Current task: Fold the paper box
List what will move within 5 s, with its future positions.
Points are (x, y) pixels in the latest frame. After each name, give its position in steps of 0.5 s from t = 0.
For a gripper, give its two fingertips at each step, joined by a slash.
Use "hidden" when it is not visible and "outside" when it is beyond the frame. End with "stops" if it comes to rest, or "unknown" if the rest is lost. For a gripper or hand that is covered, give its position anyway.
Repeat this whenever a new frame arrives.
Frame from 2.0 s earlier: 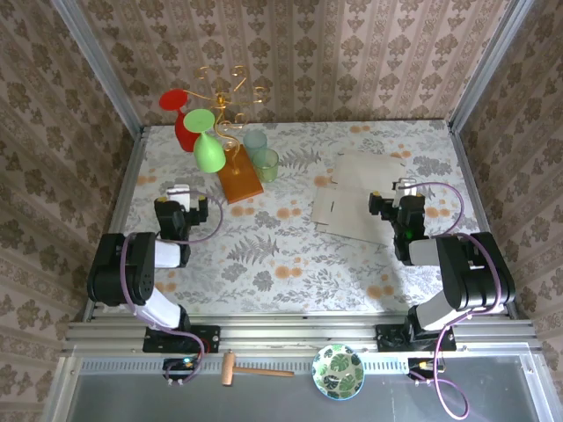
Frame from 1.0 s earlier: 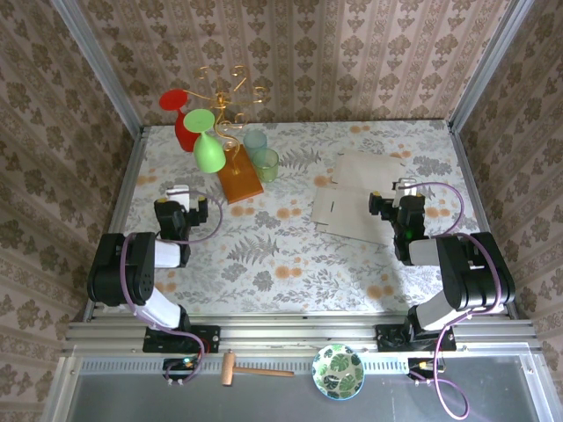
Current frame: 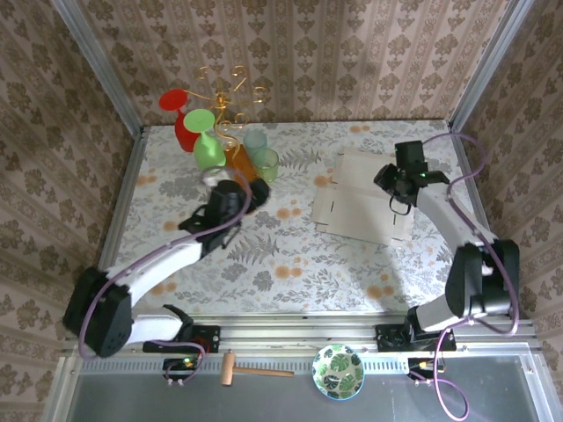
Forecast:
white paper box blank: (366, 197) (366, 197) (365, 197) (362, 197) (359, 196) (357, 195) (356, 194) (356, 194) (356, 192) (358, 189) (355, 183)
robot's left gripper: (236, 199)/(260, 184) (307, 230)/(322, 217) (311, 221)/(318, 213) (306, 223)/(313, 212) (307, 222)/(312, 212) (305, 211)/(306, 209) (305, 206)/(305, 206) (305, 198)/(305, 198) stops
robot's right gripper: (383, 178)/(395, 187) (376, 197)/(385, 206) (371, 201)/(379, 210) (368, 201)/(376, 210) (365, 200)/(373, 209) (364, 200)/(371, 209) (363, 199)/(372, 209) (364, 199)/(372, 220) (351, 212)/(352, 236) (345, 215)/(344, 238) (342, 215)/(341, 221)

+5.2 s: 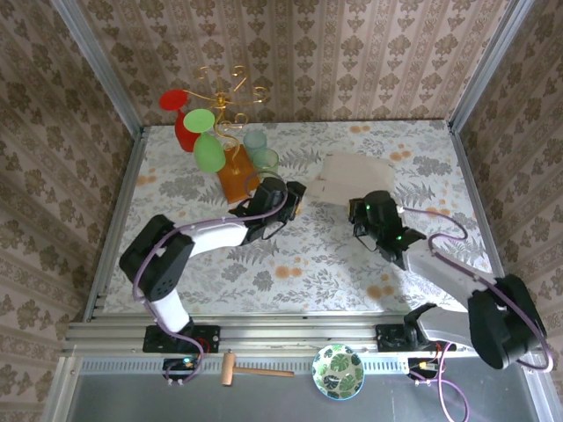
white paper box blank: (354, 180) (371, 170) (361, 187) (359, 201) (362, 213) (362, 216) (361, 220) (352, 215) (349, 210) (346, 206) (344, 204)
robot's left gripper: (298, 202)/(303, 190) (255, 171)/(268, 158) (238, 174)/(252, 162) (259, 170)/(277, 165) (290, 167)/(307, 170) (304, 169)/(321, 178) (310, 174)/(325, 189) (294, 167)/(305, 164) (304, 177)/(314, 170) (307, 176)/(316, 168) (308, 175)/(316, 166)
robot's right gripper: (351, 204)/(351, 205) (385, 166)/(385, 166) (356, 153)/(356, 153) (355, 168)/(355, 168) (353, 175)/(353, 176) (349, 179)/(349, 179) (347, 178)/(347, 178) (341, 170)/(341, 170) (338, 166)/(338, 166) stops

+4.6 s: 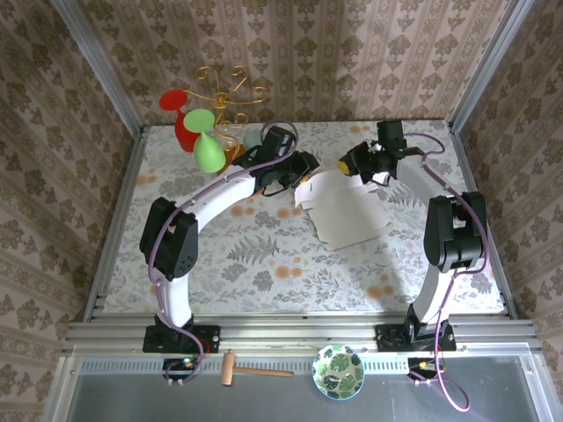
robot's left gripper: (308, 176)/(316, 168) (308, 175)/(316, 166) (304, 176)/(312, 165) (307, 180)/(315, 169) (311, 177)/(316, 168) (315, 172)/(316, 170) (308, 174)/(308, 174) (304, 173)/(304, 173) (304, 172)/(304, 172) (303, 172)/(303, 172) (282, 171)/(291, 159)
robot's right gripper: (338, 166)/(338, 166) (337, 165)/(337, 165) (337, 166)/(337, 166) (336, 166)/(336, 166) (336, 165)/(336, 165) (336, 165)/(336, 165) (340, 172)/(342, 182) (336, 162)/(335, 173) (328, 158)/(328, 164) (327, 161)/(327, 165) (333, 163)/(333, 163)

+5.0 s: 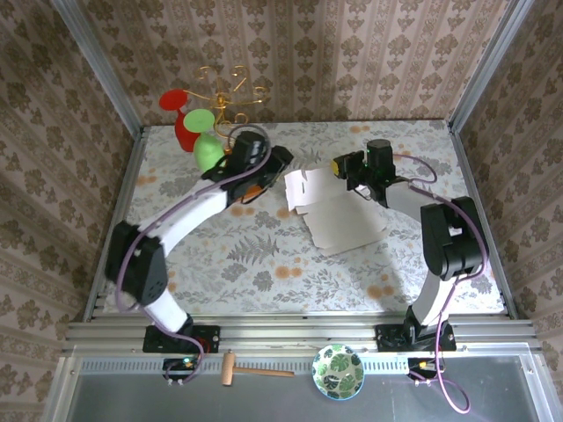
white paper box blank: (340, 207) (340, 199) (341, 200) (340, 198) (339, 196) (339, 195) (339, 196) (342, 200) (350, 202) (352, 205) (358, 209)
robot's left gripper: (281, 171)/(290, 159) (272, 220)/(273, 218) (289, 204)/(291, 199) (294, 199)/(295, 192) (301, 198)/(302, 191) (299, 195)/(300, 187) (304, 199)/(307, 190) (299, 204)/(306, 197) (276, 186)/(282, 183) (290, 200)/(294, 200) (302, 203)/(307, 205)
robot's right gripper: (333, 163)/(333, 163) (344, 159)/(344, 159) (348, 160)/(348, 160) (350, 159)/(350, 159) (351, 155)/(351, 155) (350, 156)/(350, 156) (349, 157)/(349, 157) (349, 160)/(349, 160) (348, 159)/(348, 159) (349, 166)/(349, 166) (348, 170)/(348, 170)

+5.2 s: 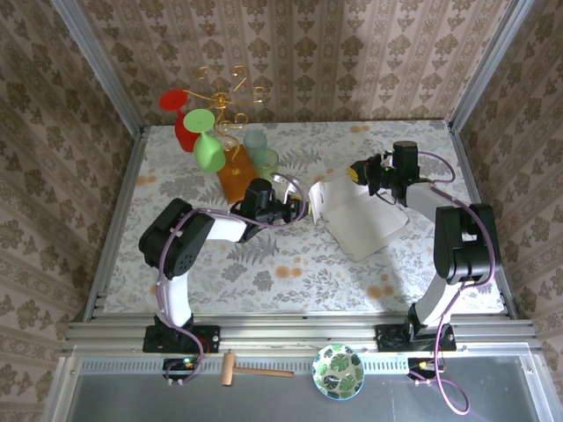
white paper box blank: (360, 210) (361, 210) (360, 210) (360, 209) (359, 208) (359, 208) (359, 208) (359, 207) (356, 205) (353, 204) (349, 204)
robot's left gripper: (306, 202)/(311, 205) (314, 202)/(319, 206) (315, 202)/(321, 206) (317, 199)/(323, 204) (320, 197)/(326, 201) (319, 196)/(326, 201) (320, 193)/(328, 198) (321, 191)/(327, 194) (319, 188)/(325, 190) (315, 186)/(319, 187) (314, 185)/(315, 185)

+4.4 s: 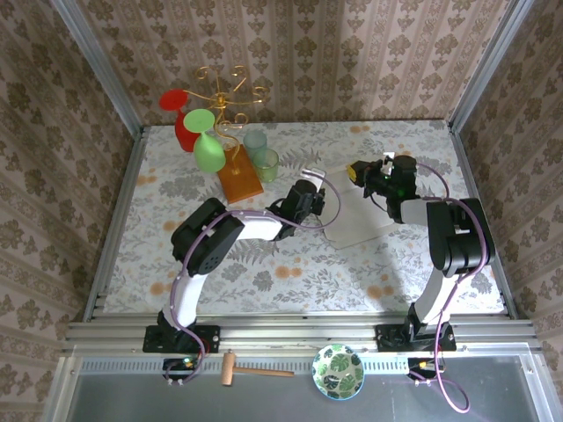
white paper box blank: (354, 204) (350, 204) (346, 205) (342, 206) (324, 206) (311, 215) stops
robot's left gripper: (316, 187)/(319, 188) (315, 185)/(316, 185) (312, 184)/(312, 184) (309, 184)/(310, 184) (285, 186)/(286, 186) (272, 195)/(273, 195) stops
robot's right gripper: (347, 167)/(347, 167) (346, 167)/(346, 167) (345, 169)/(345, 169) (345, 169)/(345, 172) (365, 161)/(365, 173) (352, 162)/(356, 172) (341, 167)/(347, 175) (340, 164)/(345, 172) (336, 168)/(341, 175) (334, 168)/(338, 175) (333, 168)/(334, 171)

